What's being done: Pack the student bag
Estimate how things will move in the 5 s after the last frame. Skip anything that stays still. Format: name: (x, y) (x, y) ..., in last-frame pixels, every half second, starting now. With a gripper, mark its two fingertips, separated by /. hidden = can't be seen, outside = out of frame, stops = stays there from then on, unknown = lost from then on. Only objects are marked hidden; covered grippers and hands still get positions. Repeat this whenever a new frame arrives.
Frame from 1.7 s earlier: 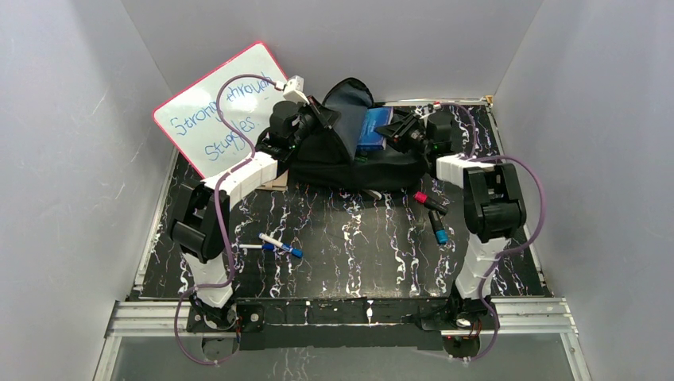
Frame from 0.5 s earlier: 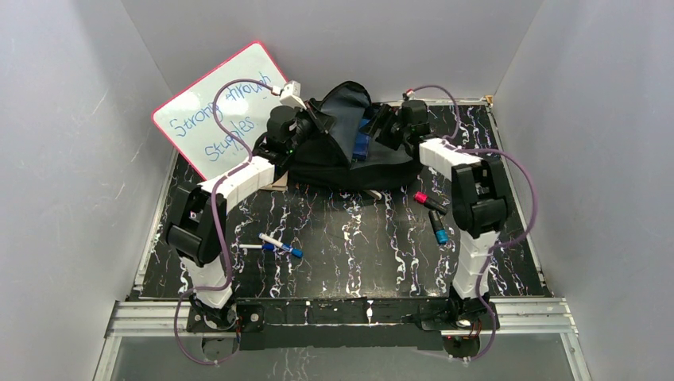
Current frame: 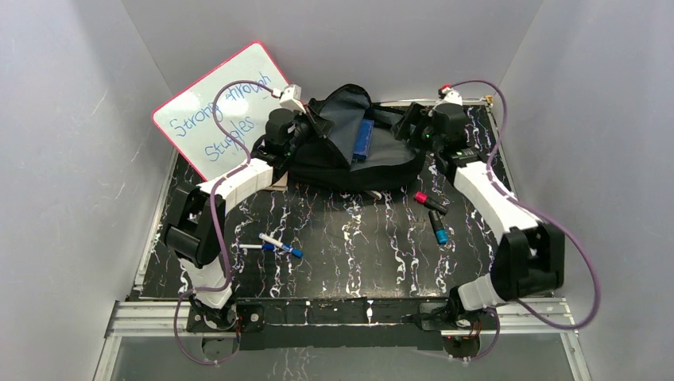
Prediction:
black backpack: (353, 148) (354, 148) (355, 148) (354, 148) (354, 148) (352, 154) (345, 172) (341, 193) (345, 204) stops
left gripper: (325, 137)/(333, 125) (342, 154)/(354, 142) (352, 172)/(367, 159) (330, 190)/(342, 176) (307, 208)/(317, 194) (301, 217)/(310, 203) (303, 220)/(309, 207) (294, 218)/(295, 204) (294, 209)/(295, 195) (307, 213)/(311, 199) (294, 213)/(296, 200)
right gripper: (393, 129)/(405, 144) (405, 151)/(418, 161) (415, 166)/(427, 173) (415, 153)/(424, 161) (415, 140)/(421, 150) (412, 146)/(418, 155) (388, 168)/(393, 179) (372, 198)/(373, 213) (381, 197)/(383, 210) (395, 187)/(397, 200) (389, 189)/(390, 202)

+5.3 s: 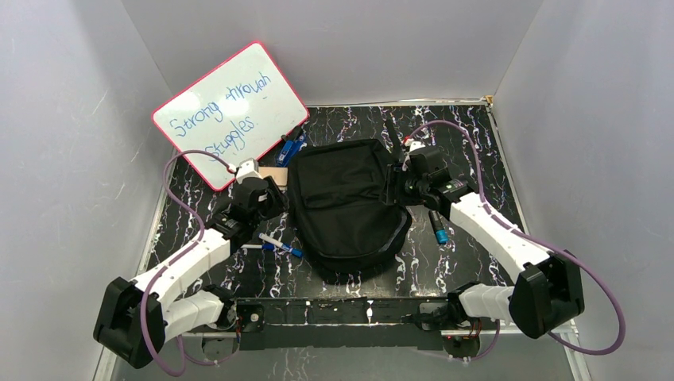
left gripper: (283, 209)/(286, 198) (295, 201)/(298, 191) (300, 188)/(305, 179) (297, 182)/(303, 170) (298, 188)/(306, 175) (320, 194)/(330, 184) (356, 200)/(366, 193) (367, 195)/(378, 189) (364, 196)/(374, 190) (347, 209)/(357, 199) (330, 222)/(340, 209)
right gripper: (384, 189)/(385, 203) (375, 205)/(376, 220) (371, 213)/(372, 227) (380, 209)/(381, 223) (383, 207)/(386, 220) (383, 210)/(388, 222) (383, 216)/(392, 226) (371, 227)/(388, 236) (349, 249)/(373, 255) (365, 238)/(380, 248) (381, 228)/(387, 240)

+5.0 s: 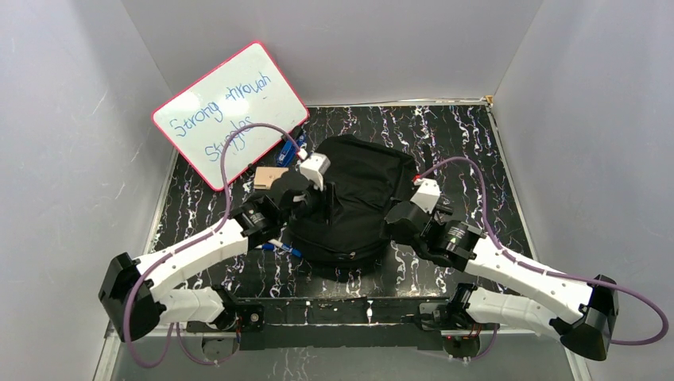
left gripper: (329, 223)/(339, 209) (333, 254)/(337, 243) (338, 274)/(339, 263) (346, 274)/(347, 262) (347, 273)/(348, 262) (350, 272)/(350, 260) (353, 266)/(353, 256) (361, 262)/(363, 254) (366, 261)/(369, 253) (355, 275)/(368, 260) (355, 276)/(368, 261)

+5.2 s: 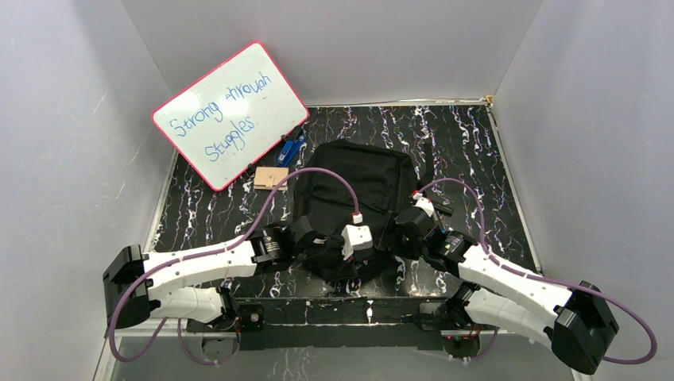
left gripper: (355, 276)/(368, 261) (345, 275)/(366, 262) (338, 274)/(365, 264) (344, 277)/(366, 266) (349, 279)/(367, 269) (354, 281)/(369, 271) (356, 277)/(370, 269) (354, 271)/(369, 263) (349, 269)/(364, 261) (340, 274)/(358, 264) (326, 251)/(345, 242)
right gripper: (378, 240)/(382, 252) (378, 240)/(382, 252) (378, 240)/(382, 252) (379, 240)/(383, 252) (380, 241)/(384, 252) (381, 241)/(385, 253) (384, 241)/(388, 253) (388, 244)/(393, 256) (385, 248)/(395, 259) (379, 246)/(391, 256) (386, 228)/(397, 236)

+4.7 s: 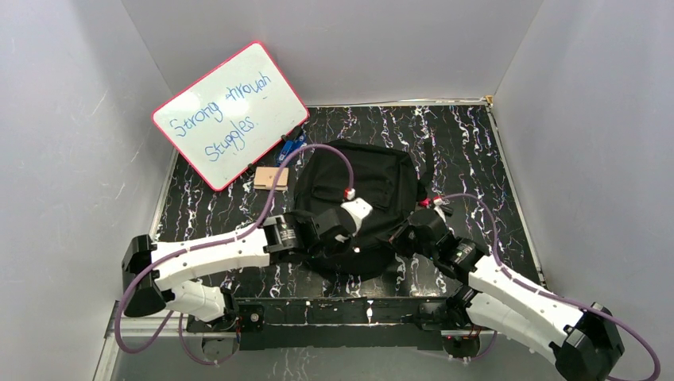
left gripper: (337, 258)/(354, 252) (322, 248)/(341, 238) (315, 245)/(332, 232) (299, 235)/(311, 223) (312, 234)/(323, 217) (324, 240)/(335, 226) (336, 247)/(347, 238) (347, 251)/(357, 244) (354, 252)/(366, 242) (357, 254)/(368, 244) (356, 257)/(366, 246)
right gripper: (381, 239)/(392, 248) (388, 223)/(399, 231) (388, 219)/(400, 229) (404, 223)/(411, 236) (402, 224)/(409, 237) (394, 222)/(397, 235) (385, 219)/(383, 233) (385, 213)/(378, 226) (391, 210)/(381, 225) stops

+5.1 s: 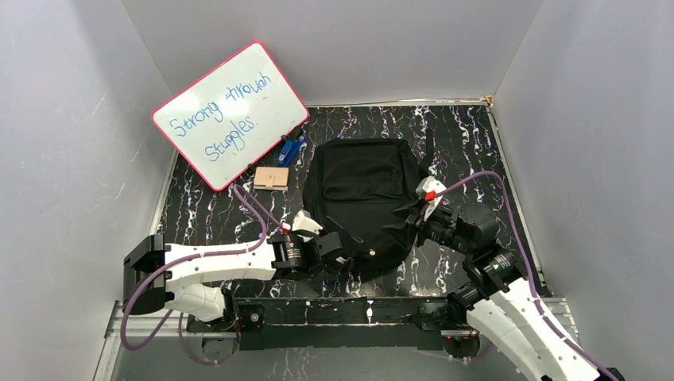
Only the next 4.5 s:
black backpack: (362, 203) (362, 203) (362, 202) (361, 194) (359, 189) (357, 186) stops
left gripper: (356, 258)/(365, 246) (358, 261)/(368, 248) (353, 254)/(363, 242) (335, 243)/(345, 229) (321, 239)/(333, 218) (315, 237)/(327, 214) (314, 236)/(326, 212) (310, 227)/(321, 201) (302, 223)/(313, 203) (303, 228)/(313, 212)
right gripper: (394, 211)/(382, 227) (394, 211)/(382, 227) (392, 212)/(380, 227) (374, 215)/(367, 232) (342, 221)/(344, 238) (326, 220)/(330, 237) (325, 218)/(327, 235) stops

